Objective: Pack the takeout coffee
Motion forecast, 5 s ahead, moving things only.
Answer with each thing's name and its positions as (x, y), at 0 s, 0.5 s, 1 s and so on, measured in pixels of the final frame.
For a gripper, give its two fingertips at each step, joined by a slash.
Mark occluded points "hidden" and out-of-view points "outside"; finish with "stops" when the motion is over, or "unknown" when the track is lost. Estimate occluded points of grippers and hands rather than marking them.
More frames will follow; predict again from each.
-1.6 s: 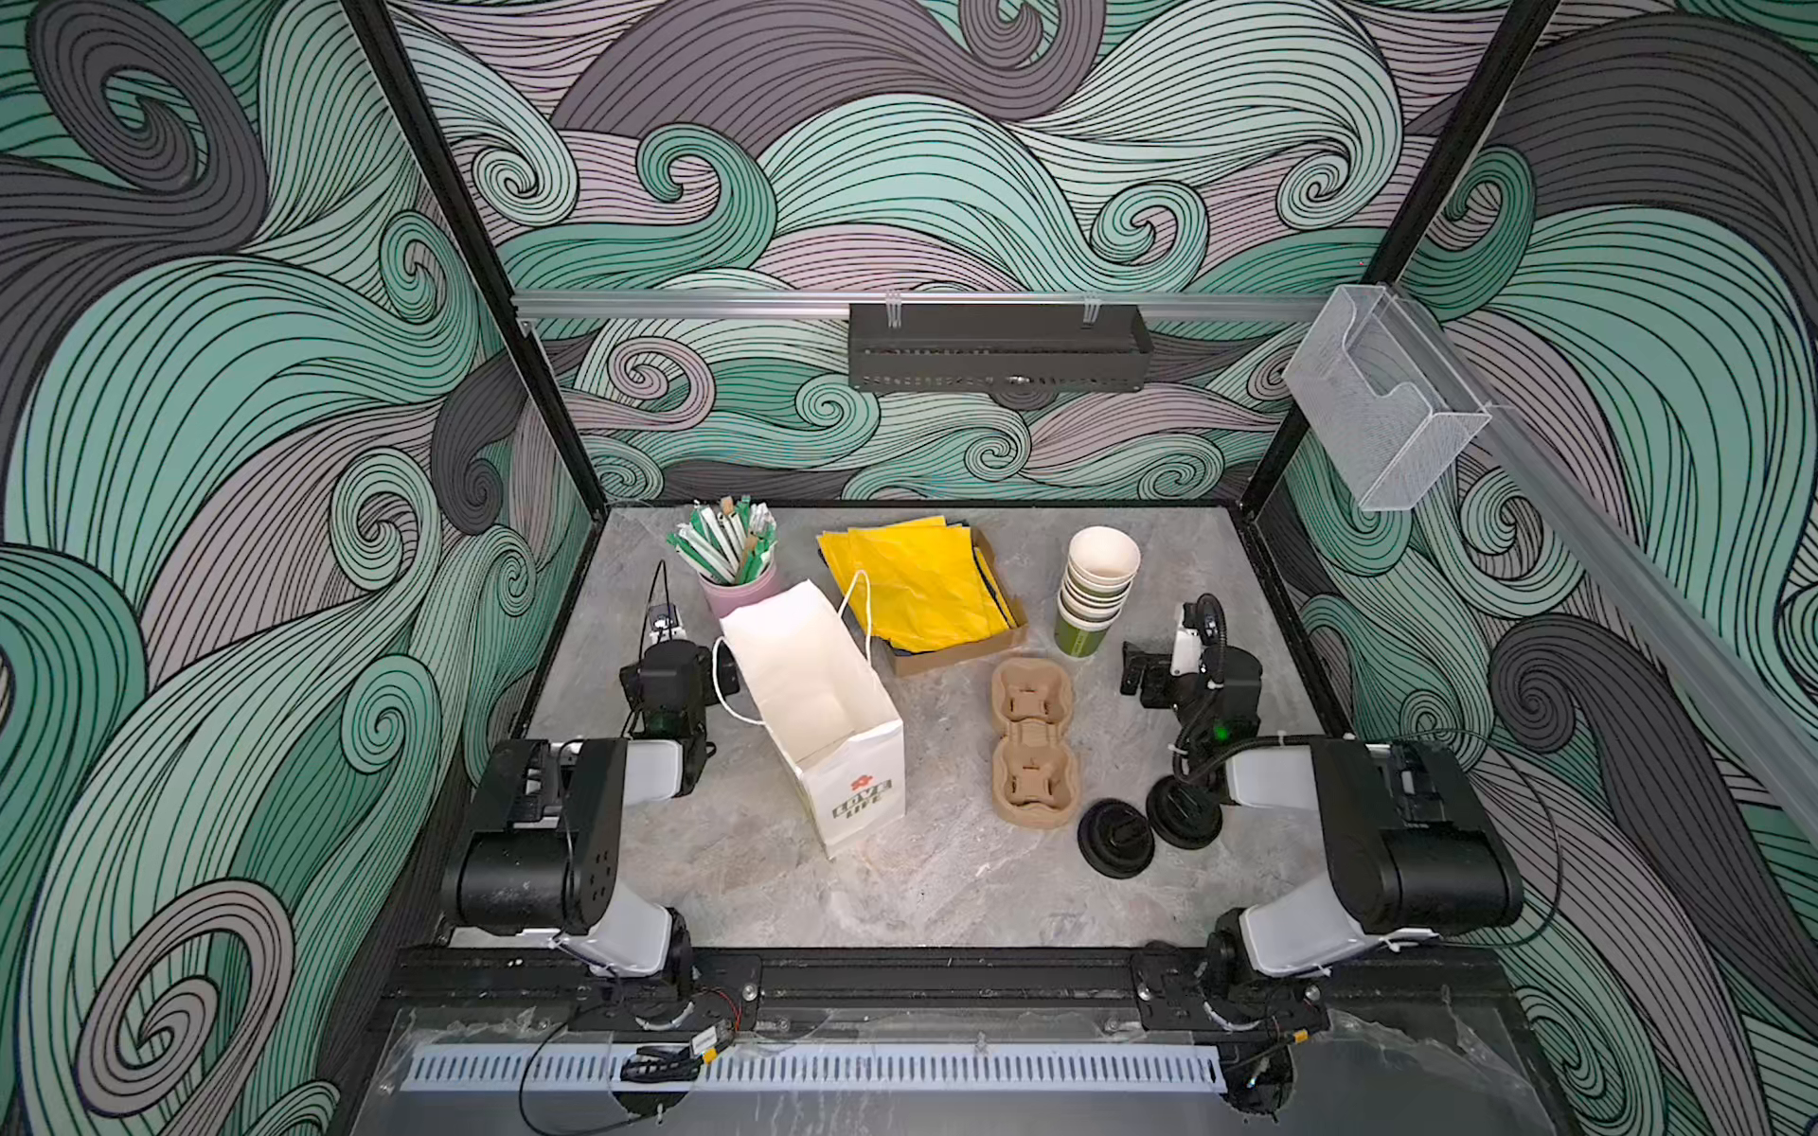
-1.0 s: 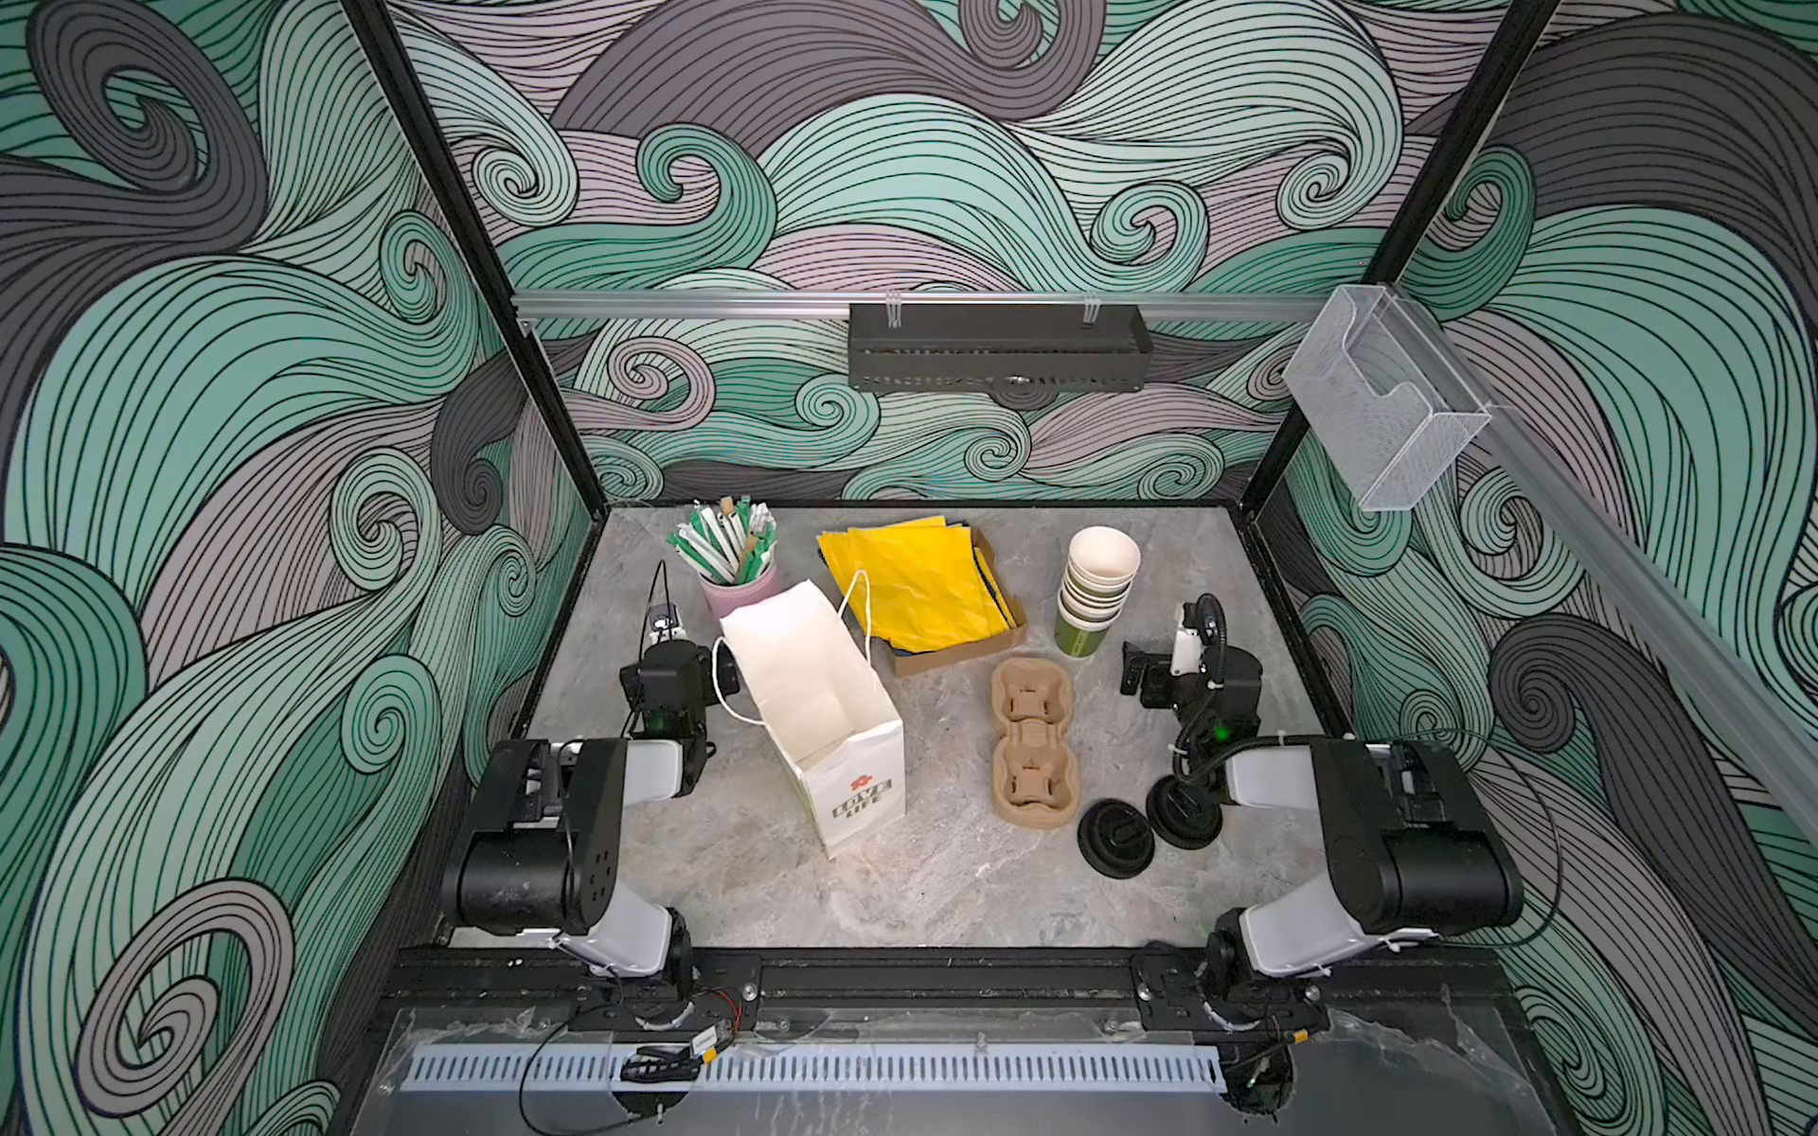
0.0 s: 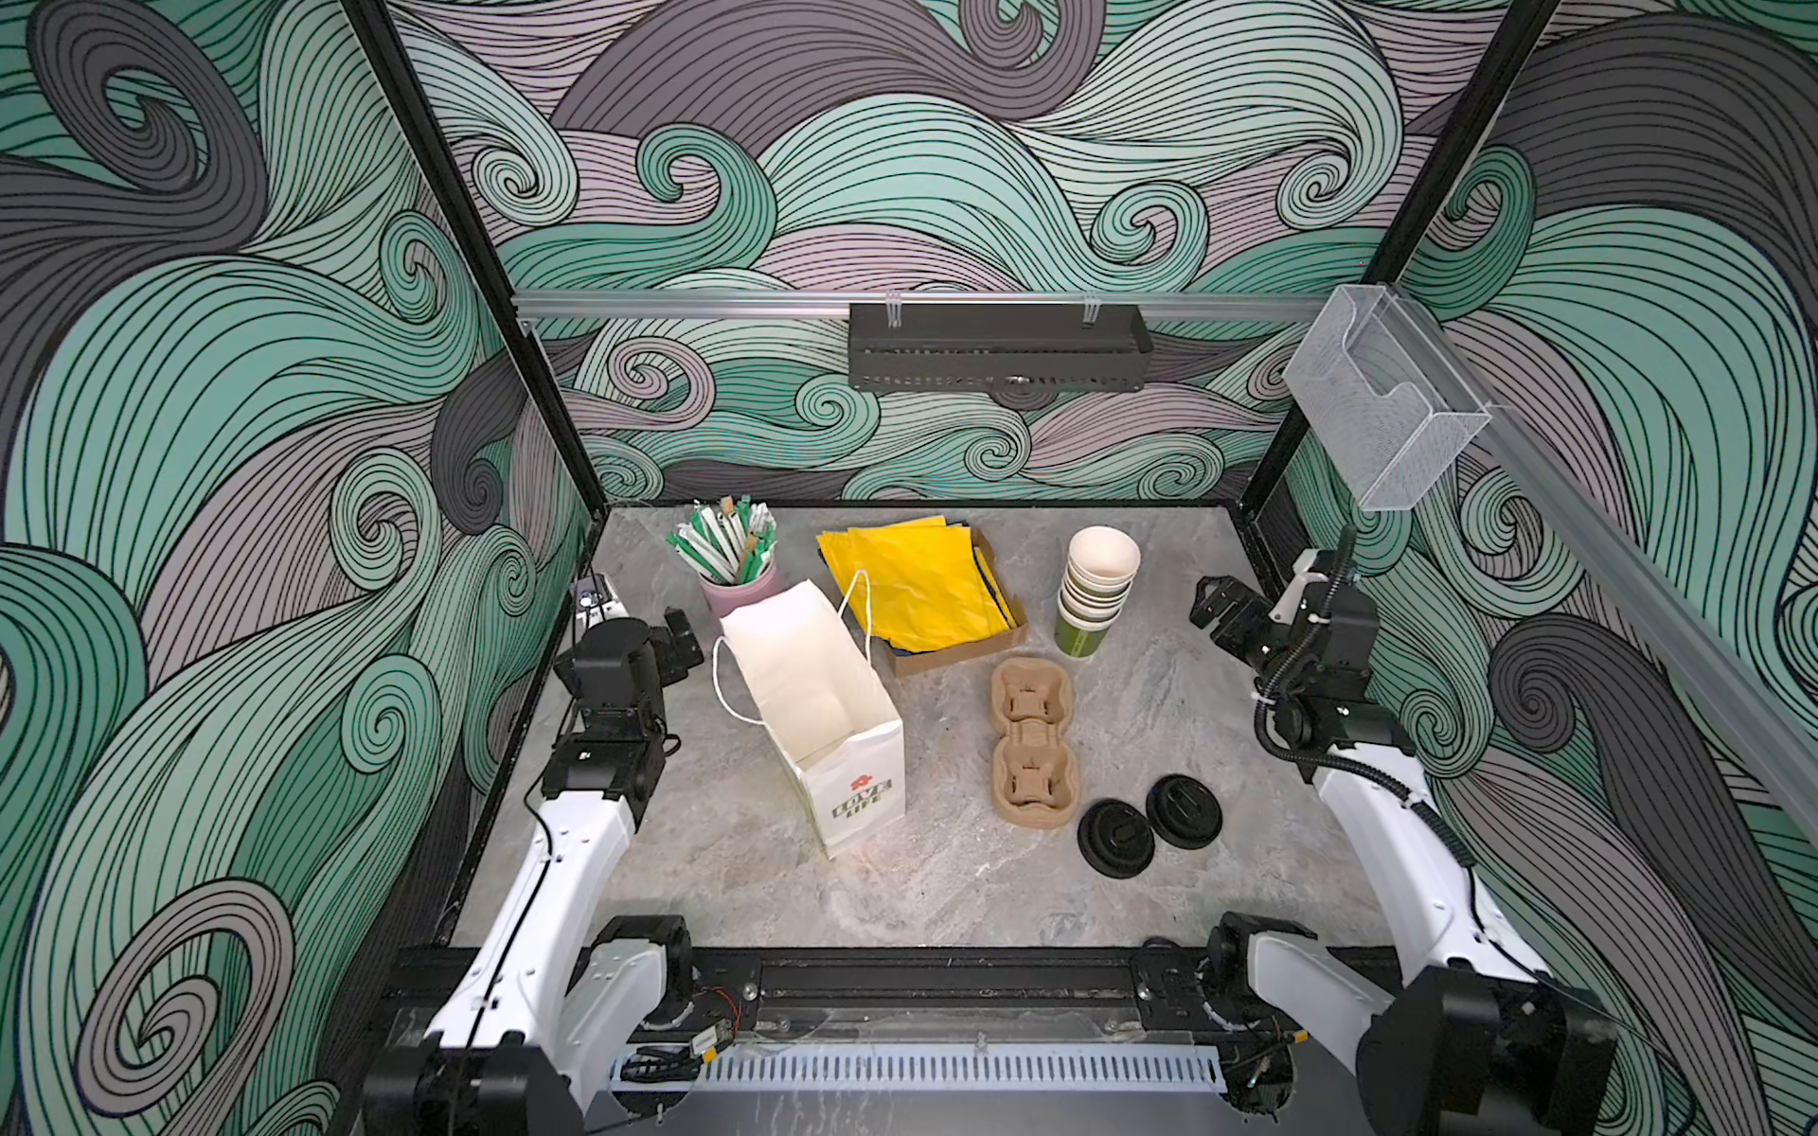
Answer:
robot's left gripper: (588, 641)/(665, 611) (593, 617)/(670, 589) (739, 569)/(796, 567) (811, 548)/(865, 555) (810, 538)/(865, 546) (806, 532)/(863, 540) (912, 501)/(974, 524) (1058, 515)/(1114, 509) (1055, 526)/(1083, 507) (1065, 560)/(1081, 549) (1068, 559)/(1084, 547)
robot's right gripper: (1199, 582)/(1257, 621) (1147, 566)/(1205, 593) (1121, 562)/(1153, 571) (1132, 561)/(1142, 563) (1135, 559)/(1137, 559) (1144, 545)/(1146, 545) stops

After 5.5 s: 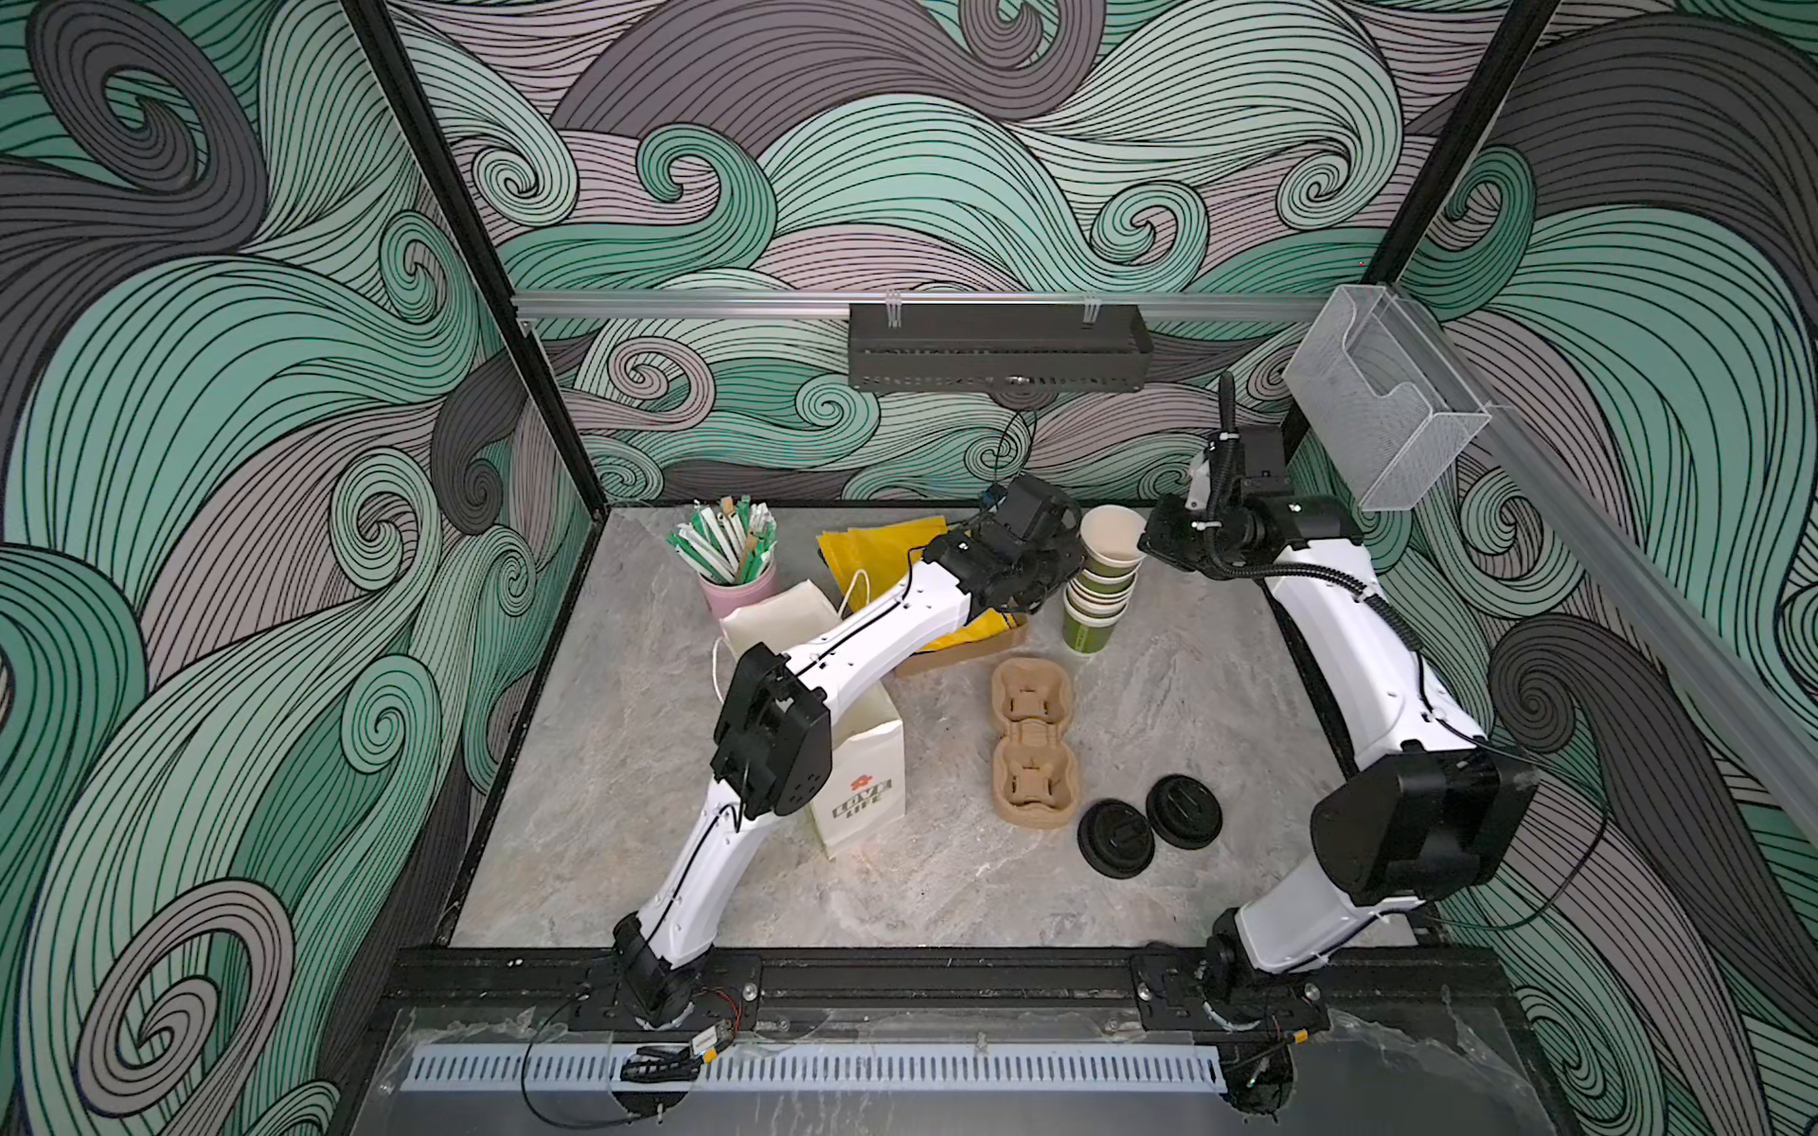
green paper cup: (1111, 548) (1116, 540) (1092, 603) (1067, 667) (1035, 724) (1000, 776) (964, 827) (957, 841) stops
robot's left gripper: (1067, 563)/(1082, 552) (1058, 567)/(1088, 546) (1045, 494)/(1090, 476) (910, 497)/(961, 491) (774, 548)/(824, 538) (705, 611)/(750, 591) (697, 624)/(739, 601) (697, 625)/(739, 602) (714, 613)/(767, 598) (707, 617)/(760, 602) (695, 619)/(748, 603)
robot's right gripper: (1148, 540)/(1150, 541) (1153, 533)/(1155, 534) (1189, 502)/(1192, 502) (1140, 616)/(1142, 616) (1037, 775)/(1039, 773) (1001, 804)/(1003, 803) (984, 808)/(985, 807) (976, 818)/(991, 806) (1066, 771)/(1103, 764) (1114, 824)/(1176, 843) (1092, 829)/(1162, 861)

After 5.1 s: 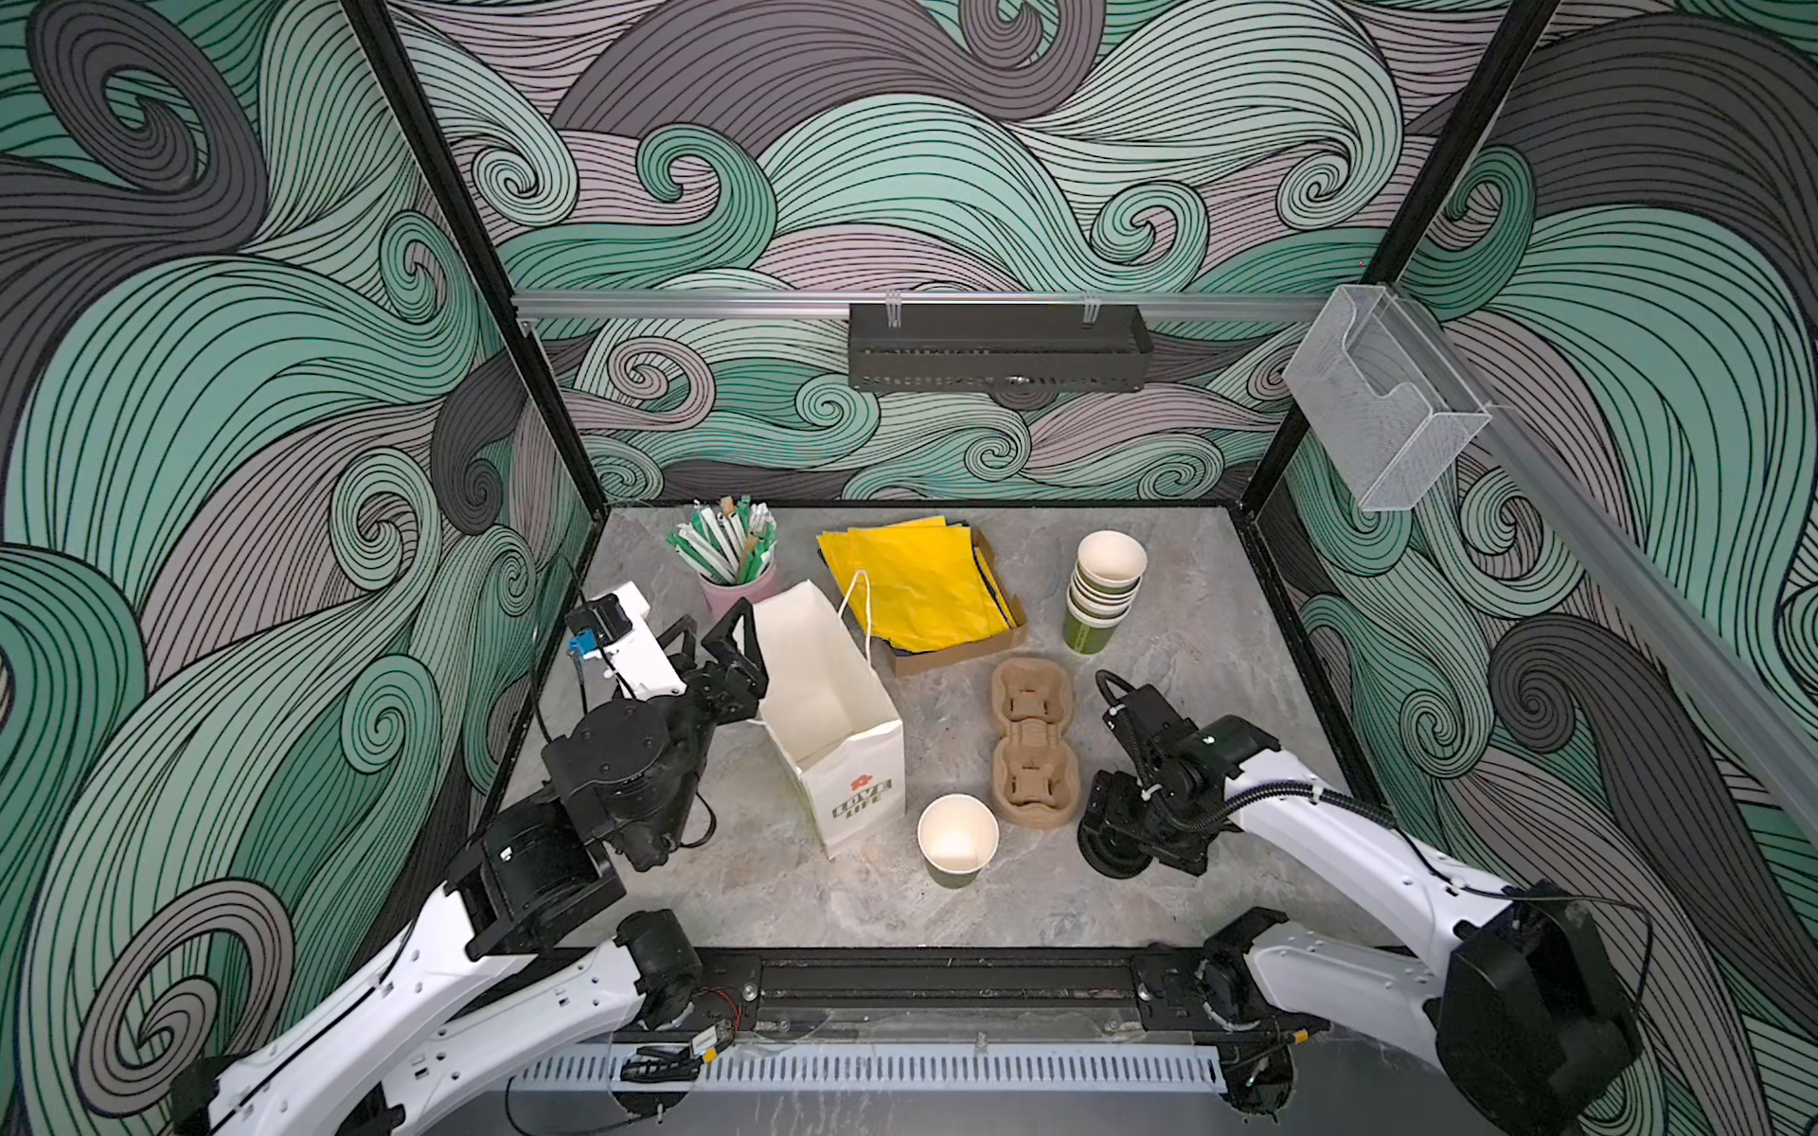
black cup lid: (1116, 838) (1116, 838) (1120, 833) (1139, 824) (1098, 822) (1012, 823) (967, 826) (958, 831) stops
robot's left gripper: (696, 618)/(749, 603) (699, 618)/(752, 603) (699, 618)/(752, 603) (699, 618)/(752, 603) (678, 641)/(728, 619) (617, 718)/(657, 685) (640, 693)/(685, 668) (648, 684)/(697, 661) (649, 684)/(699, 662) (663, 678)/(716, 656) (674, 668)/(733, 644)
robot's right gripper: (1091, 827)/(1159, 858) (1087, 825)/(1151, 854) (1092, 826)/(1146, 851) (1112, 831)/(1165, 856) (1110, 784)/(1170, 791) (992, 825)/(1044, 797) (949, 845)/(998, 812) (938, 849)/(988, 814) stops

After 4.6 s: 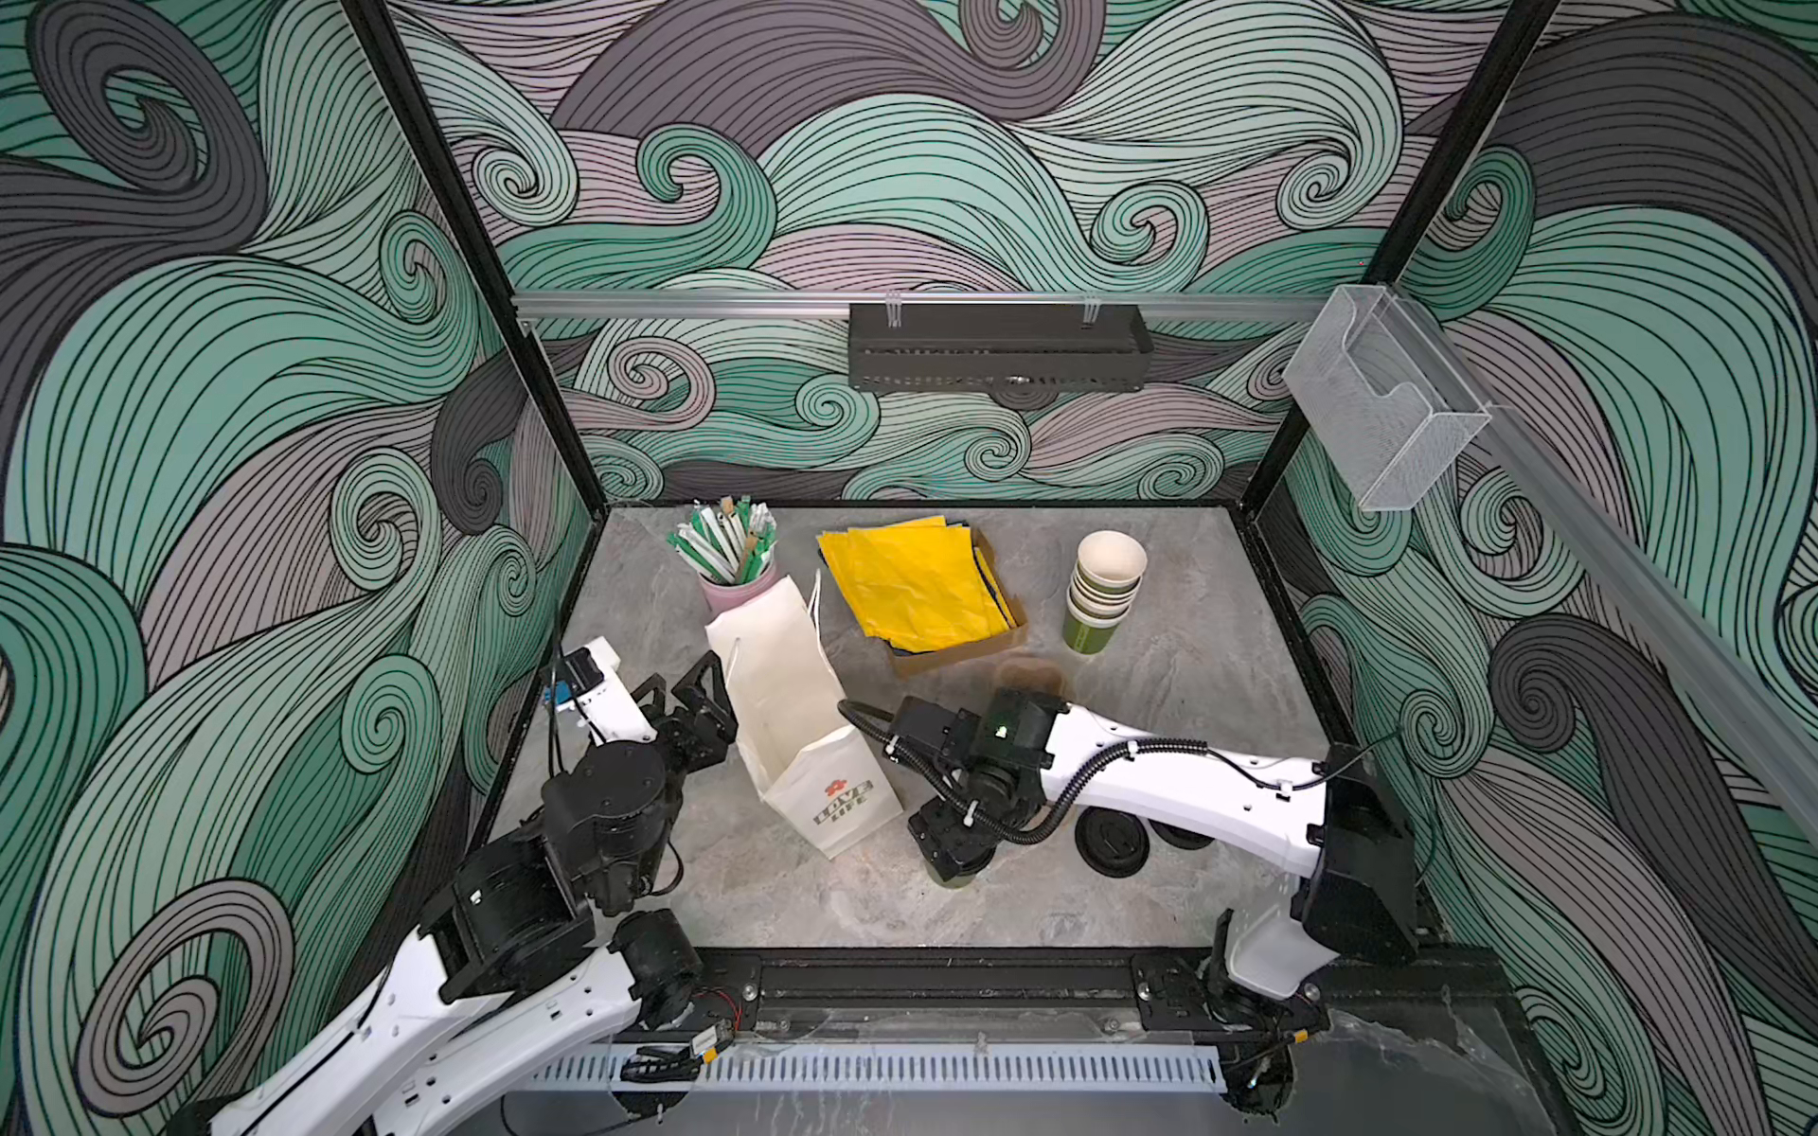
white paper bag: (798, 713) (808, 713) (815, 713) (815, 713) (815, 713) (815, 713) (816, 714) (817, 715) (820, 708) (824, 687) (819, 679)
robot's left gripper: (665, 677)/(718, 655) (673, 668)/(736, 643) (662, 687)/(734, 654) (669, 709)/(750, 678) (574, 723)/(658, 683) (723, 751)/(800, 723) (720, 707)/(775, 689) (738, 700)/(743, 699) (763, 672)/(766, 672) (770, 632)/(773, 632) (739, 603)/(800, 611)
robot's right gripper: (936, 862)/(991, 822) (941, 861)/(1002, 819) (935, 841)/(1002, 801) (971, 789)/(1038, 759) (997, 773)/(1063, 749) (1003, 769)/(1068, 746) (1007, 773)/(1072, 751) (1007, 772)/(1071, 750) (1008, 773)/(1073, 752) (1017, 784)/(1081, 764) (1016, 786)/(1079, 766)

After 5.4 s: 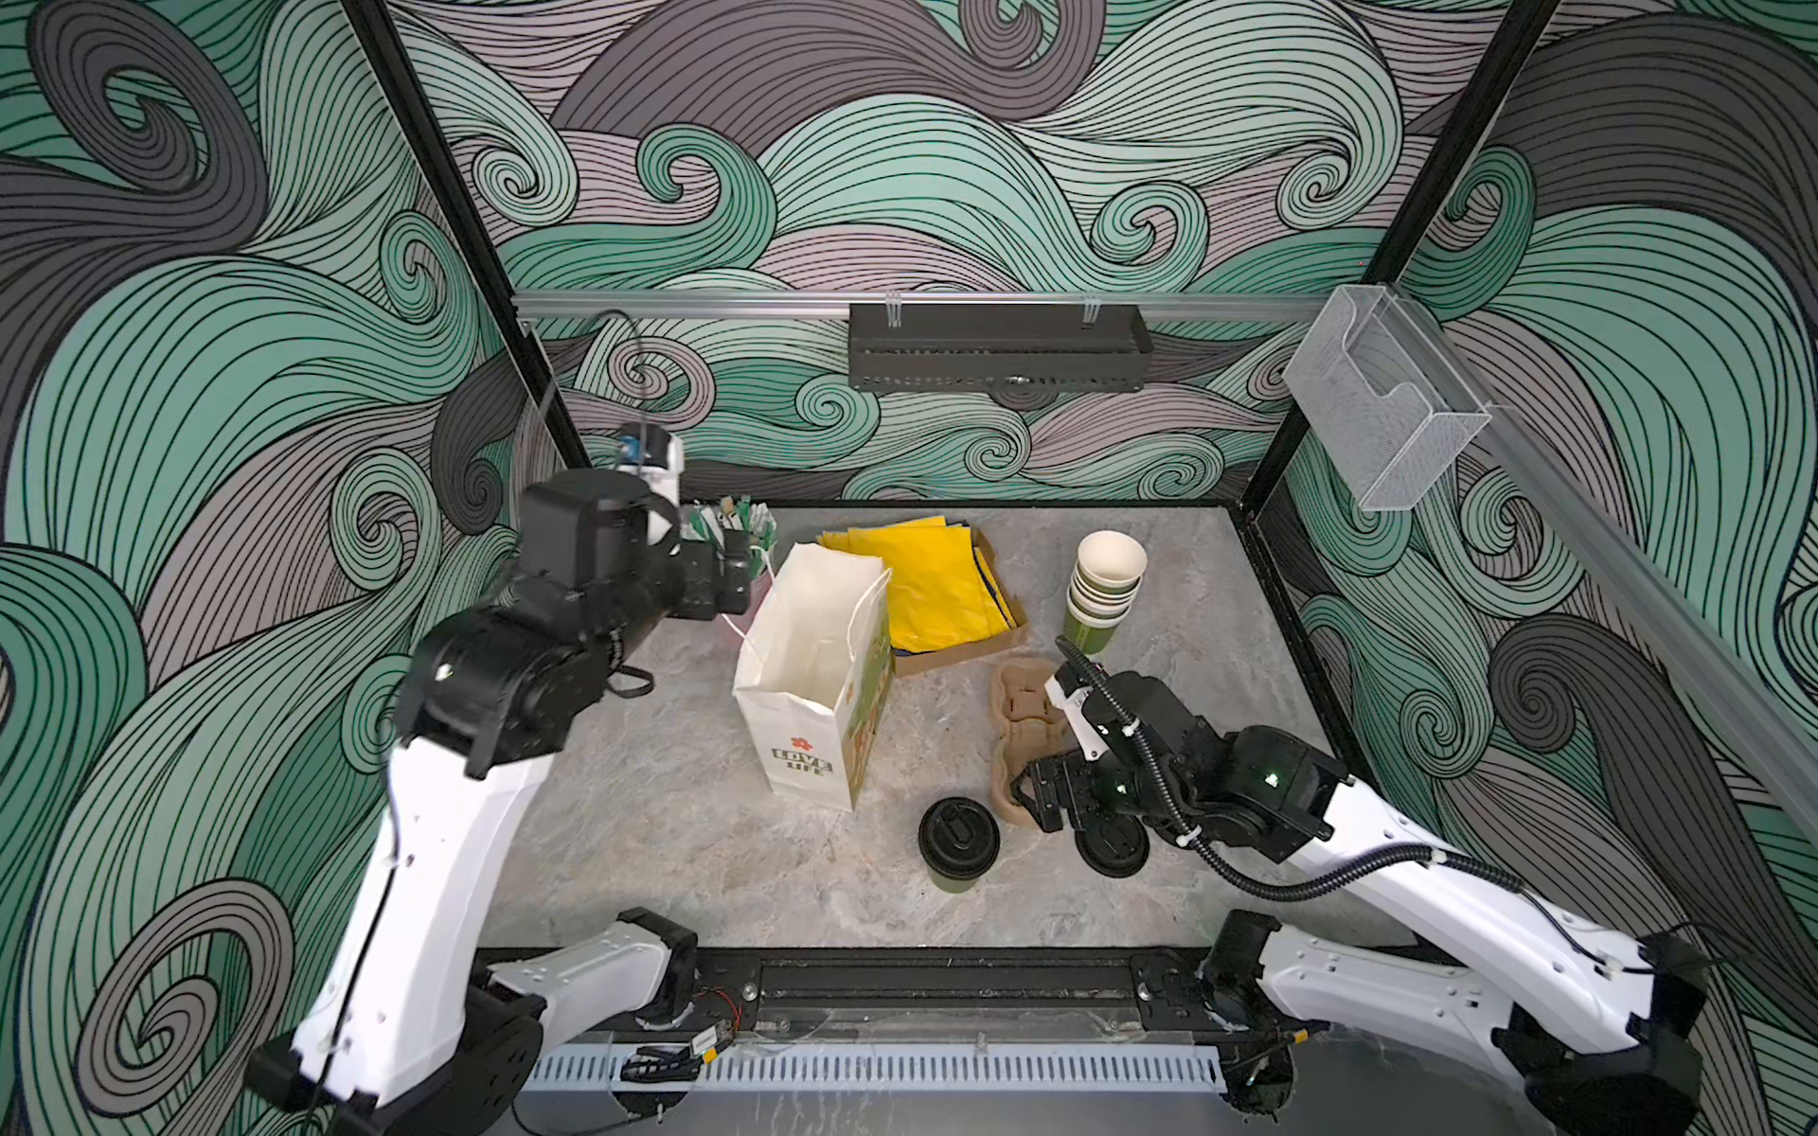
robot's left gripper: (637, 533)/(739, 540) (723, 730)/(783, 727) (839, 845)/(884, 841) (882, 853)/(915, 849) (900, 849)/(930, 838) (904, 848)/(929, 838) (909, 852)/(929, 843) (915, 858)/(930, 851) (910, 861)/(938, 851) (918, 847)/(956, 839) (920, 854)/(960, 846)
robot's right gripper: (1013, 789)/(1078, 770) (1019, 786)/(1081, 775) (1005, 798)/(1063, 795) (1007, 824)/(1054, 822) (980, 824)/(1028, 820) (963, 831)/(1011, 826) (959, 839)/(1003, 834) (961, 846)/(1006, 841) (959, 846)/(1004, 841) (973, 840)/(1022, 832) (1000, 864)/(1037, 863)

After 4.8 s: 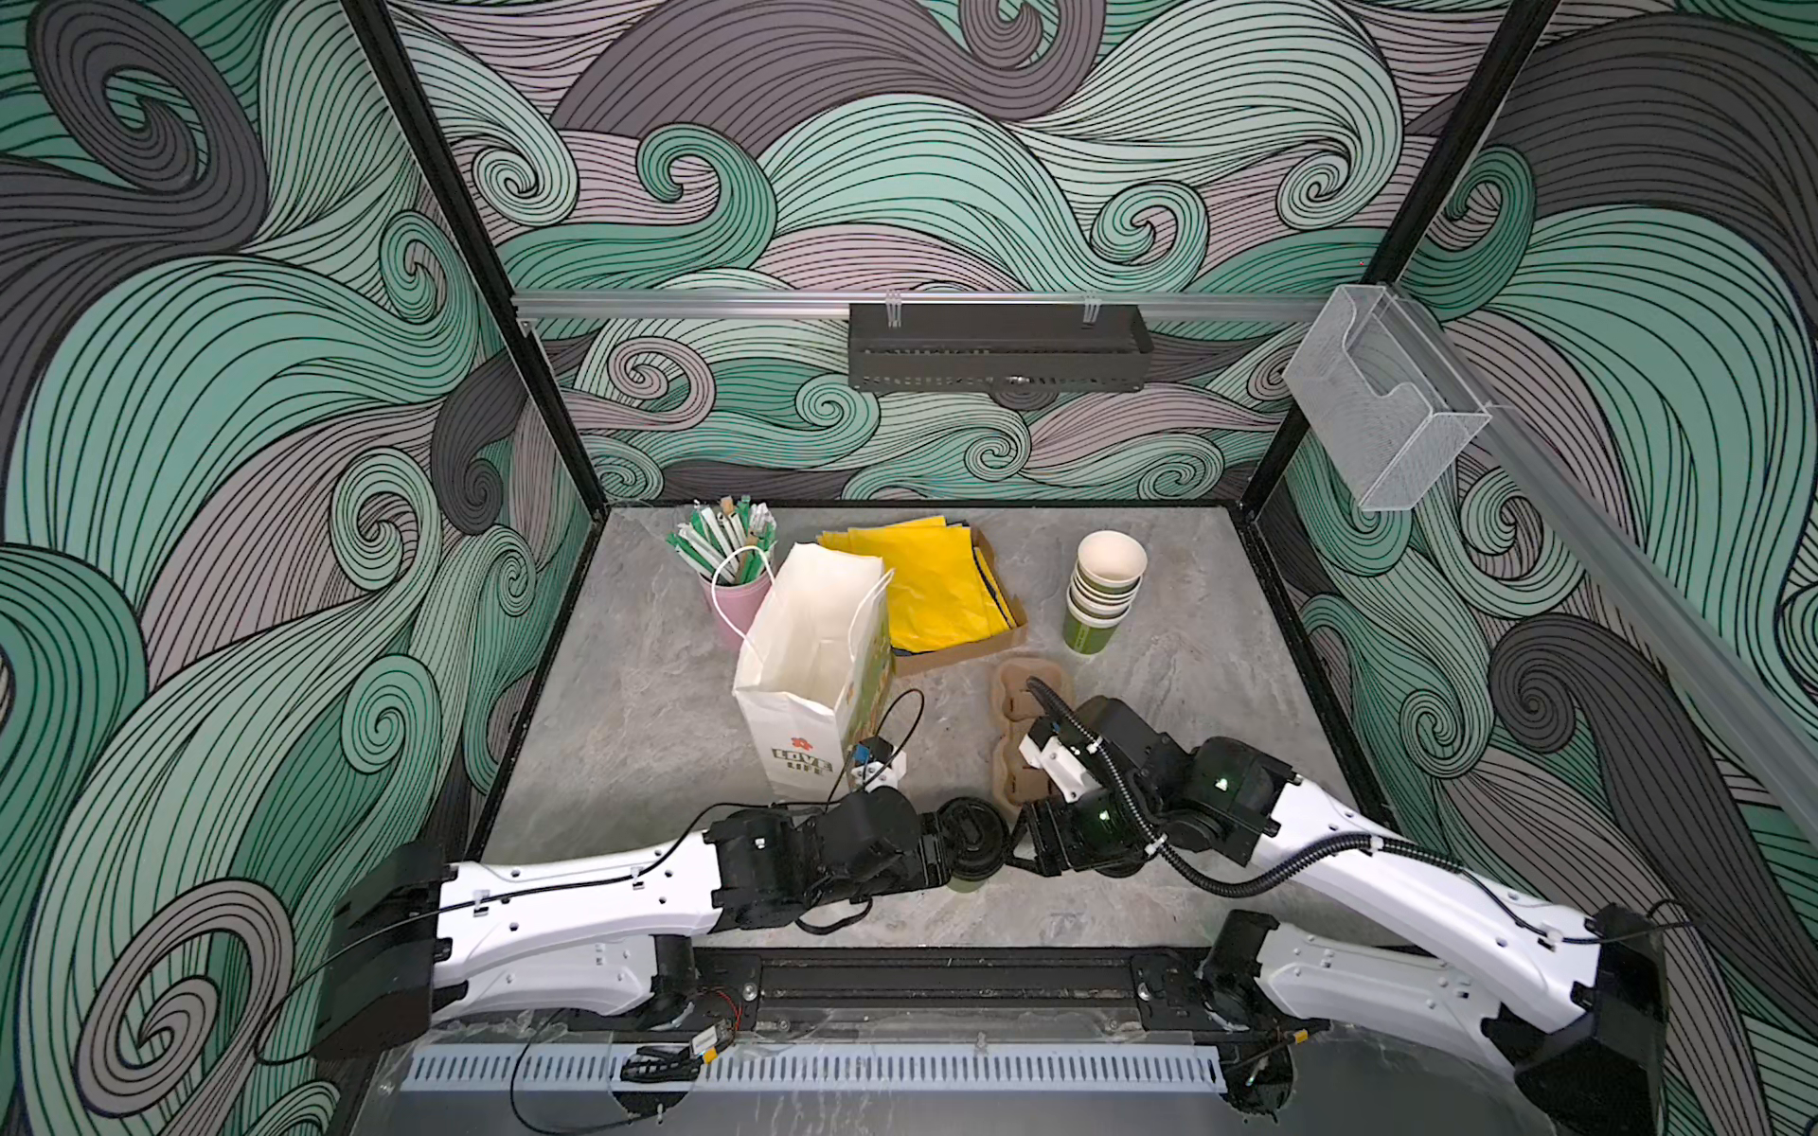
robot's right gripper: (1005, 859)/(1045, 854) (996, 866)/(1030, 866) (996, 861)/(1026, 861) (994, 840)/(1029, 840) (977, 827)/(1010, 827) (978, 833)/(1011, 832) (975, 836)/(1008, 836) (977, 841)/(1009, 840) (971, 837)/(1008, 836) (983, 823)/(1009, 821) (994, 829)/(1006, 828)

